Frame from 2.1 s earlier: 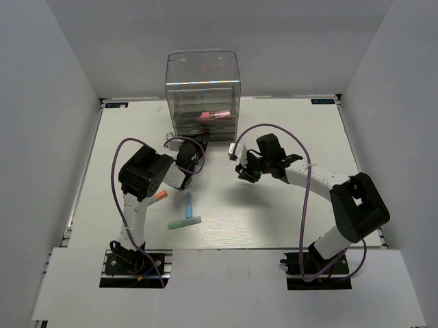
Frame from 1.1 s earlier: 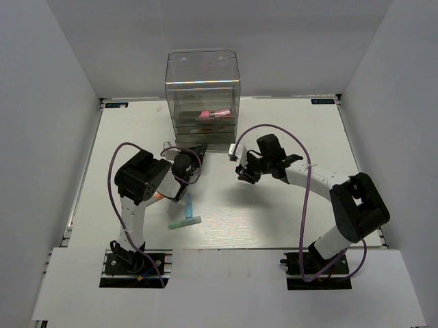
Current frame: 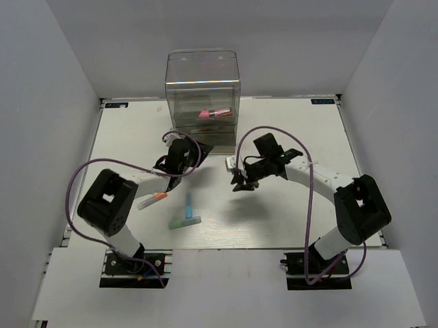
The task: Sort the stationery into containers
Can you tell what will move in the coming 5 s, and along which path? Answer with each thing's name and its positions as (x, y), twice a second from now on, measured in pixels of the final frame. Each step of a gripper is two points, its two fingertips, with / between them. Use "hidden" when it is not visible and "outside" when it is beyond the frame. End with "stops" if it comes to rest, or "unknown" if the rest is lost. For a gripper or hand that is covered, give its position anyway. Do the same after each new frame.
green highlighter: (185, 222) (185, 222) (184, 225) (188, 222) (205, 183) (210, 137) (210, 139) (211, 145) stops
orange-capped highlighter: (152, 200) (152, 200) (152, 200) (152, 200) hidden hidden (152, 200) (152, 200) (153, 199) (156, 195) (177, 163)
robot's left gripper: (207, 153)/(211, 147) (176, 171)/(187, 160) (155, 198)/(165, 183) (153, 207)/(162, 190) (156, 217)/(164, 196) (157, 210)/(165, 189) (154, 212)/(163, 192) (151, 210)/(160, 191) (156, 206)/(161, 189) (158, 200)/(159, 195) (182, 168)/(183, 163)
robot's right gripper: (232, 191)/(230, 184) (214, 226)/(207, 212) (198, 228)/(193, 214) (194, 224)/(194, 224) (216, 188)/(216, 185) (218, 137)/(219, 134) (218, 137)/(217, 131) (221, 149)/(221, 140) (231, 165)/(231, 156) (234, 167)/(235, 157) (238, 168)/(240, 158)

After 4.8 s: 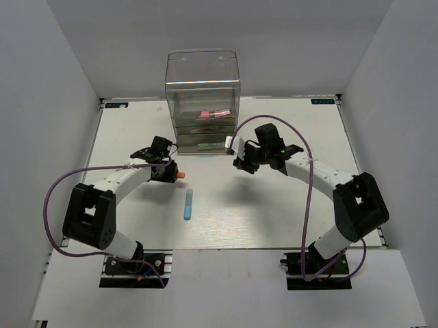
orange-capped highlighter: (170, 175) (191, 142) (196, 143) (195, 140) (207, 141) (211, 141) stops
blue highlighter: (188, 204) (188, 204) (188, 204) (188, 204) (188, 204) (188, 204) (190, 205) (204, 210) (214, 182) hidden (211, 141)
robot's left gripper: (175, 178)/(176, 172) (196, 145)/(196, 140) (200, 147)/(201, 138) (203, 143)/(205, 131) (190, 157)/(193, 150) (157, 192)/(165, 176) (146, 203)/(154, 187) (146, 206)/(153, 190) (153, 205)/(161, 189) (159, 203)/(167, 187) (160, 203)/(167, 188)
robot's right gripper: (237, 168)/(239, 158) (241, 166)/(243, 157) (245, 166)/(248, 156) (244, 168)/(244, 165) (230, 193)/(221, 180) (200, 203)/(187, 194) (194, 205)/(184, 199) (209, 211)/(205, 209) (218, 180)/(216, 176) (215, 135)/(215, 130) (211, 137)/(211, 131)

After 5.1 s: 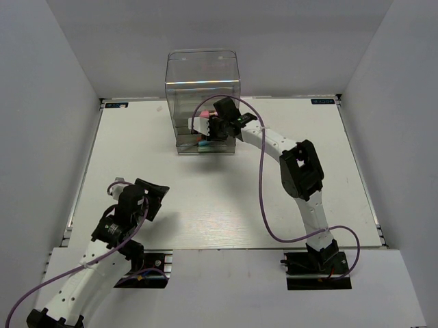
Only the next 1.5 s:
clear plastic drawer: (206, 139) (206, 139) (206, 133) (205, 128)
robot's right gripper: (211, 138)/(211, 132) (208, 155)/(208, 155) (210, 145)/(210, 145) (210, 137)/(210, 137)

